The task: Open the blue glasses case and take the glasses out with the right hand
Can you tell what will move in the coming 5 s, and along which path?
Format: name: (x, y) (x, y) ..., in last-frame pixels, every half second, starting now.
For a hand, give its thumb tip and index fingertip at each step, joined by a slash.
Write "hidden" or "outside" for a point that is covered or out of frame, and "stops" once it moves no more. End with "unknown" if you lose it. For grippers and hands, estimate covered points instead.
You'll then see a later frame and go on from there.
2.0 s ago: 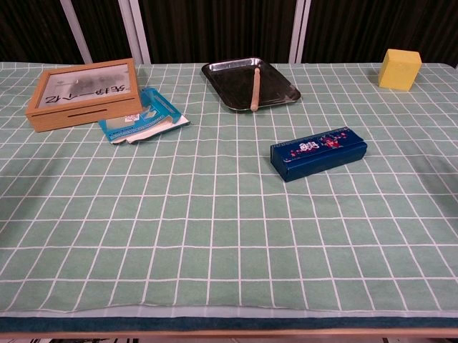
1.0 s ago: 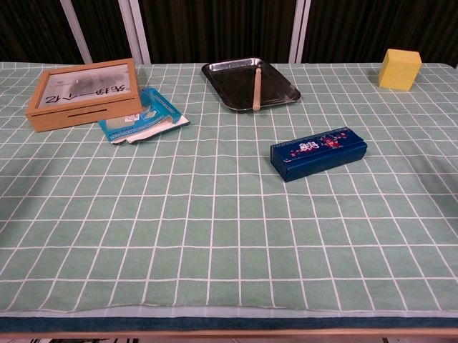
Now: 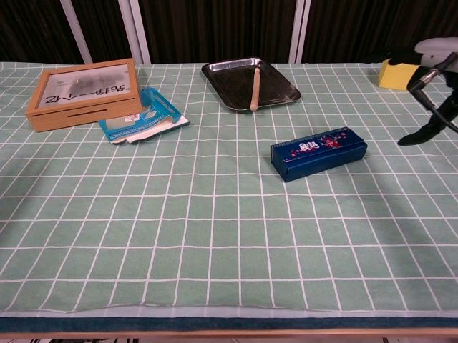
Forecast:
blue glasses case: (318, 154) (318, 154) (318, 154) (318, 154) (320, 160) (323, 168) stops
right robot hand: (399, 143)/(364, 60) (354, 163)/(318, 95) (343, 167)/(314, 116) (346, 174)/(318, 131) (349, 181)/(323, 140) (353, 188)/(328, 145) (346, 181)/(313, 124) (329, 167)/(303, 116) (326, 166)/(306, 137) (321, 170)/(301, 144) (319, 167)/(302, 145)

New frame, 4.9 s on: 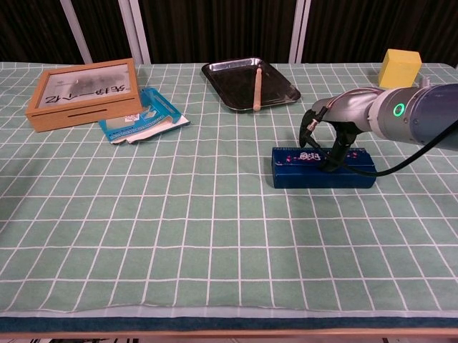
blue glasses case: (323, 168) (323, 167) (322, 163) (320, 160) (320, 162) (320, 163) (315, 172) (321, 191) (359, 200) (393, 205) (408, 201)
wire-rimmed glasses: hidden hidden hidden hidden hidden hidden hidden (342, 193) (372, 191) (395, 187) (401, 182)
right robot hand: (319, 168)/(302, 146) (317, 164)/(301, 144) (307, 143)/(291, 117) (297, 139)/(278, 103) (308, 169)/(285, 131) (306, 195)/(285, 160) (308, 217)/(290, 185) (349, 229)/(332, 202) (406, 221)/(388, 200) (446, 210)/(427, 190) (448, 201)/(427, 177)

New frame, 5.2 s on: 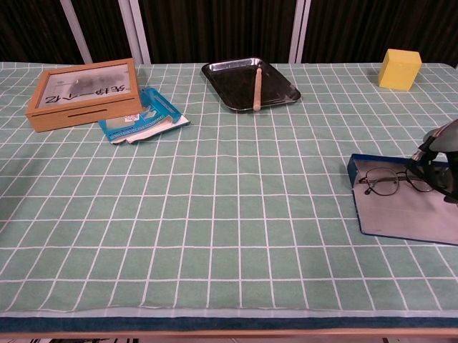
wire-rimmed glasses: (401, 181) (401, 178) (401, 178) (401, 178) (401, 178) (401, 178) (401, 178) (401, 178) (401, 178) (401, 179) (396, 173)
right robot hand: (445, 199)/(424, 174) (442, 191)/(422, 164) (438, 172)/(417, 148) (422, 152)/(401, 121) (408, 157)/(393, 134) (407, 162)/(399, 145) (407, 164)/(401, 152) (407, 165)/(403, 156) (405, 165)/(402, 157) (404, 165)/(401, 158) (399, 160)/(396, 153)

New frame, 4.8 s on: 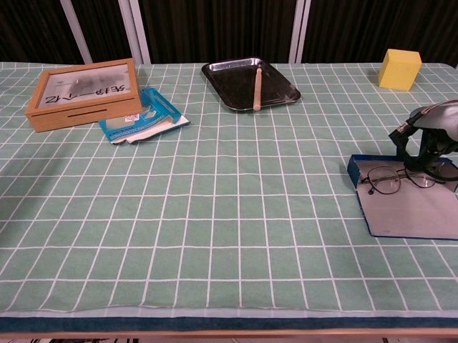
blue glasses case: (414, 197) (396, 185) (370, 177) (351, 165) (342, 159) (340, 153) (340, 152) (338, 149) (336, 145) stops
wire-rimmed glasses: (401, 179) (387, 165) (363, 157) (345, 145) (338, 139) (336, 134) (337, 136) (337, 136) (336, 133) (344, 165) (351, 189)
right robot hand: (405, 165)/(401, 158) (390, 152)/(387, 145) (366, 144)/(363, 137) (349, 133)/(346, 125) (340, 127)/(338, 119) (339, 120)/(337, 111) (339, 119)/(336, 110) (338, 116)/(335, 107) (337, 113)/(334, 104) stops

